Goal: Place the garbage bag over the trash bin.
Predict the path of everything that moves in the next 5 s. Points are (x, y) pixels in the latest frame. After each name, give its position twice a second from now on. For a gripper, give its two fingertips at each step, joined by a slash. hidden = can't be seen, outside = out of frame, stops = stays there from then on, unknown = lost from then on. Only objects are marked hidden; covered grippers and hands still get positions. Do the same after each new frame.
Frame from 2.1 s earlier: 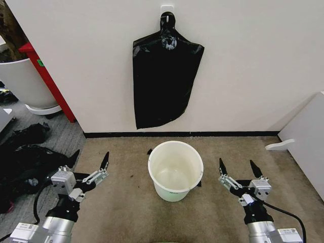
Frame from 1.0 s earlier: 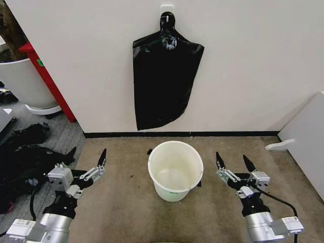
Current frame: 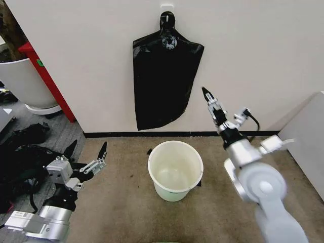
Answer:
robot's right gripper: (207, 101)/(203, 88) (190, 71)/(189, 51) (177, 58)/(175, 37) (174, 51)/(172, 30) (171, 45)/(168, 29) (168, 40)/(167, 36) (169, 43)/(168, 42) (169, 50)/(169, 50) (168, 56)/(168, 56) (168, 76)/(168, 76) (170, 102)/(170, 102)

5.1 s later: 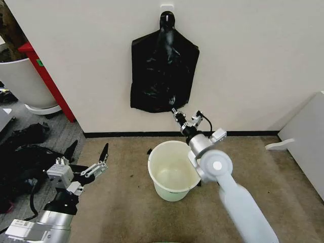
black garbage bag: (164, 72) (164, 74) (164, 76) (163, 78) stops
robot's left gripper: (77, 142)/(105, 145) (78, 142)/(106, 144) (85, 131)/(111, 134) (89, 120)/(114, 125) (90, 119)/(116, 124) (93, 115)/(119, 122) (95, 99)/(120, 105) (118, 88)/(140, 95) (137, 78)/(159, 84) (139, 78)/(160, 83) (126, 75)/(148, 80)
robot's right gripper: (170, 106)/(170, 106) (170, 121)/(170, 121) (168, 133)/(168, 133) (166, 138)/(166, 138) (164, 145)/(164, 145) (163, 151)/(163, 151) (160, 145)/(160, 145) (160, 133)/(160, 133) (159, 132)/(159, 132) (160, 133)/(160, 133) (162, 134)/(162, 134)

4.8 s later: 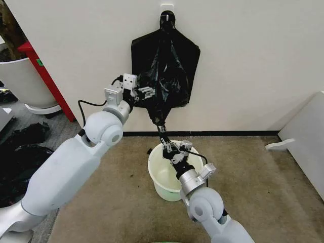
robot's left gripper: (130, 76)/(152, 81) (113, 76)/(135, 81) (110, 75)/(133, 80) (126, 79)/(150, 87) (146, 82)/(168, 88) (150, 84)/(172, 90) (148, 86)/(168, 90) (148, 86)/(165, 89) (150, 85)/(163, 87) (144, 84)/(159, 86) (150, 81)/(159, 82)
robot's right gripper: (160, 133)/(160, 133) (164, 133)/(164, 133) (166, 133)/(166, 133) (166, 133)/(166, 133) (166, 134)/(166, 134) (166, 135)/(166, 135) (166, 138)/(166, 138) (166, 139)/(166, 139) (167, 139)/(167, 139) (166, 141)/(166, 141) (165, 141)/(165, 141)

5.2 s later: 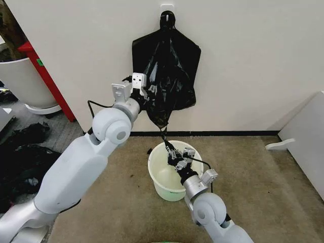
black garbage bag: (166, 81) (164, 79) (163, 80) (162, 81) (162, 81) (162, 81) (161, 82) (161, 82) stops
robot's left gripper: (151, 81)/(156, 82) (147, 71)/(148, 72) (142, 68)/(142, 68) (141, 68)/(141, 68) (144, 73)/(144, 73) (146, 70)/(146, 70) (147, 68)/(147, 68) (148, 69)/(148, 69) (149, 68)/(149, 68) (147, 65)/(147, 65) (141, 57)/(141, 57)
robot's right gripper: (166, 141)/(166, 141) (170, 141)/(170, 141) (174, 140)/(174, 140) (185, 135)/(174, 136) (202, 98)/(180, 106) (181, 80)/(160, 84) (177, 76)/(159, 70) (177, 72)/(160, 65) (177, 68)/(166, 63) (176, 66)/(174, 65) (180, 64)/(180, 64)

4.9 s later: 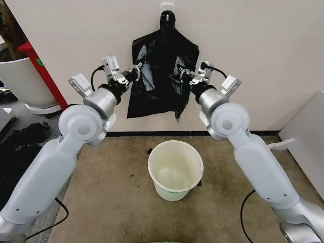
black garbage bag: (159, 82) (156, 83) (160, 85) (169, 100) (178, 116) (180, 131) (182, 140) (182, 141) (179, 138) (177, 137) (174, 140)
robot's left gripper: (143, 59)/(143, 59) (133, 59)/(133, 59) (129, 70)/(129, 70) (137, 74)/(137, 74) (159, 87)/(159, 87) (159, 102)/(159, 102) (161, 118)/(162, 118) (157, 118)/(157, 118) (146, 109)/(146, 109) (145, 104)/(145, 104) (143, 109)/(143, 109)
robot's right gripper: (180, 64)/(180, 64) (181, 72)/(181, 72) (191, 80)/(191, 80) (206, 82)/(206, 82) (213, 86)/(213, 86) (205, 103)/(205, 103) (200, 122)/(200, 121) (202, 118)/(202, 118) (196, 121)/(196, 121) (196, 114)/(196, 114) (186, 118)/(186, 118)

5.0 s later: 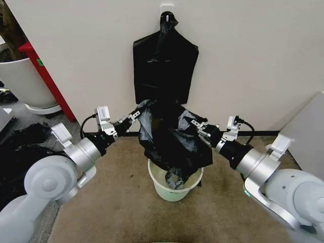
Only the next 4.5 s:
black garbage bag: (174, 140) (169, 150) (170, 157) (173, 165) (175, 173) (176, 177) (177, 179) (176, 180) (176, 182) (176, 184)
robot's left gripper: (143, 109)/(143, 109) (148, 125)/(148, 125) (153, 142)/(153, 142) (154, 142)/(154, 142) (150, 156)/(150, 156) (142, 165)/(142, 165) (134, 170)/(134, 170) (132, 170)/(132, 170) (135, 189)/(135, 189) (133, 196)/(133, 196)
robot's right gripper: (186, 118)/(186, 118) (176, 127)/(176, 127) (183, 130)/(183, 130) (185, 137)/(185, 137) (191, 151)/(191, 151) (204, 161)/(204, 161) (209, 168)/(209, 168) (212, 168)/(212, 168) (215, 179)/(215, 179) (219, 187)/(219, 187)

